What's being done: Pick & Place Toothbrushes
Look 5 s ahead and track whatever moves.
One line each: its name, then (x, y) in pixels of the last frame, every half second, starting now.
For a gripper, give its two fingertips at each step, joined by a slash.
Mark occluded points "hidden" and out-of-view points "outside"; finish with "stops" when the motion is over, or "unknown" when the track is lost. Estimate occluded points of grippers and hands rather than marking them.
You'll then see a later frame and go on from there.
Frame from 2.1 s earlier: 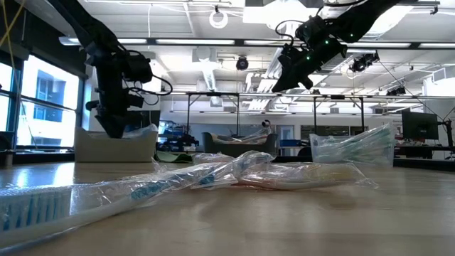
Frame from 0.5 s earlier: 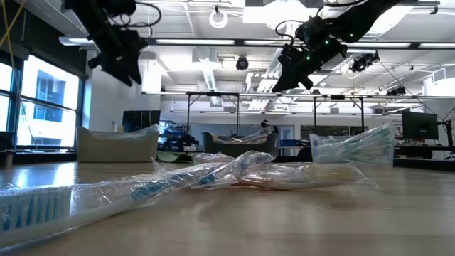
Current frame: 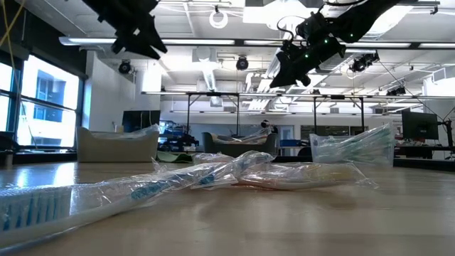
robot's left gripper: (159, 59)/(166, 53) (171, 43)/(176, 34) (177, 33)/(182, 21) (180, 21)/(185, 5) (166, 42)/(173, 35) (137, 42)/(140, 35) (121, 37)/(123, 28) stops
robot's right gripper: (271, 86)/(271, 86) (271, 86)/(271, 86) (266, 81)/(266, 81) (260, 78)/(260, 78) (256, 76)/(256, 76) (255, 78)/(255, 78) (248, 74)/(248, 74) (244, 73)/(244, 73) (261, 93)/(261, 93) (288, 103)/(289, 105) (295, 108)/(300, 114)

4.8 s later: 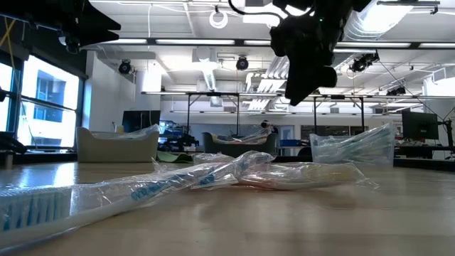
wrapped pink toothbrush: (274, 169) (274, 169) (274, 169) (274, 169) (275, 169) (276, 169) (280, 142) (277, 108) (274, 74) (263, 61) (258, 85)
robot's left gripper: (121, 37)/(123, 28) (121, 38)/(123, 28) (121, 38)/(123, 27) (121, 38)/(123, 28) (119, 45)/(121, 36) stops
robot's right gripper: (289, 98)/(293, 104) (298, 124)/(303, 129) (294, 124)/(297, 129) (299, 174)/(302, 173) (299, 178)/(301, 177) (301, 174)/(302, 174) (306, 146)/(307, 146) (299, 102)/(299, 102) (288, 80)/(288, 80) (271, 61)/(271, 61) (262, 90)/(262, 90)

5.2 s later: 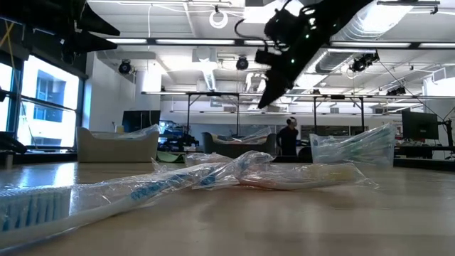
wrapped pink toothbrush: (256, 104) (253, 117) (250, 130) (249, 134) (250, 135) (249, 135) stops
robot's right gripper: (260, 107)/(260, 107) (261, 117)/(261, 117) (264, 128)/(264, 128) (263, 131)/(263, 131) (264, 131)/(264, 129) (266, 128)/(264, 125) (251, 120)/(250, 114) (256, 116)/(255, 109) (253, 90)/(254, 85) (245, 77)/(245, 82) (243, 76)/(243, 80)

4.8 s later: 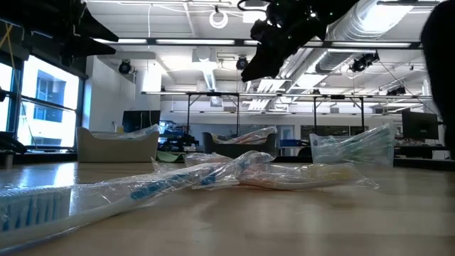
robot's left gripper: (117, 51)/(120, 40) (118, 48)/(121, 36) (118, 50)/(121, 37) (118, 50)/(121, 37) (118, 50)/(121, 37) (118, 49)/(121, 37) (118, 49)/(121, 37) (118, 49)/(121, 37) (119, 47)/(120, 35) (119, 47)/(120, 34) (118, 39)/(115, 25)
robot's right gripper: (243, 75)/(243, 80) (238, 71)/(239, 74) (233, 64)/(234, 66) (234, 64)/(235, 67) (238, 70)/(239, 74) (235, 66)/(237, 72) (231, 63)/(234, 70) (225, 59)/(229, 65) (246, 77)/(251, 85) (238, 70)/(243, 77) (231, 56)/(236, 68)

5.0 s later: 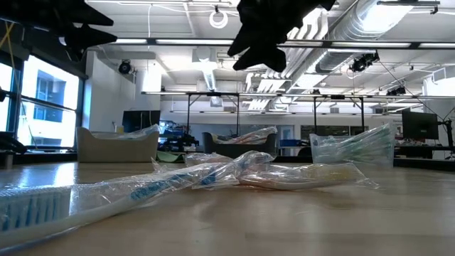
wrapped blue toothbrush: (232, 170) (232, 170) (232, 169) (233, 169) (223, 161) (222, 97) (223, 45) (223, 19) (223, 15) (225, 17) (226, 18)
wrapped blue and white toothbrush: (110, 199) (110, 199) (110, 199) (110, 199) (99, 193) (83, 183) (80, 181) stops
robot's left gripper: (118, 39)/(115, 25) (118, 41)/(115, 26) (118, 42)/(115, 28) (118, 43)/(115, 30) (118, 44)/(115, 30) (118, 43)/(115, 29) (119, 45)/(117, 31) (124, 26)/(124, 13) (136, 35)/(139, 25) (158, 27)/(163, 17) (169, 36)/(172, 25)
robot's right gripper: (231, 56)/(236, 68) (263, 83)/(258, 92) (264, 123)/(248, 127) (259, 163)/(244, 160) (258, 165)/(251, 163) (257, 119)/(256, 119) (253, 58)/(253, 59) (232, 35)/(232, 36) (230, 31)/(230, 31) (234, 35)/(234, 36) (234, 35)/(235, 35)

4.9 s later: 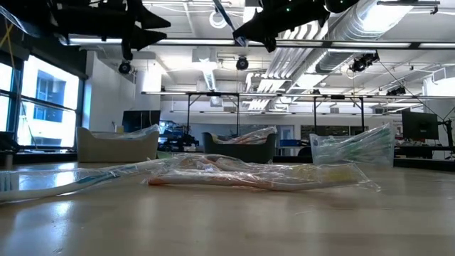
wrapped blue toothbrush: (227, 18) (224, 21) (221, 25) (220, 26) (219, 29) (217, 32) (217, 31) (217, 31) (217, 33) (208, 40) (183, 56)
robot's left gripper: (168, 36)/(171, 25) (190, 33)/(192, 23) (209, 25)/(213, 16) (213, 22)/(216, 13) (214, 22)/(216, 12) (214, 19)/(215, 15) (215, 18)/(215, 16) (215, 18)/(215, 17) (215, 18)/(215, 17) (212, 25)/(212, 24) (183, 46)/(184, 45)
robot's right gripper: (234, 35)/(235, 35) (232, 41)/(232, 41) (230, 46)/(230, 46) (230, 45)/(230, 46) (230, 46)/(230, 46) (228, 52)/(228, 52) (227, 49)/(227, 50) (227, 49)/(227, 50) (228, 41)/(231, 49) (256, 42)/(261, 49) (268, 50)/(275, 56)

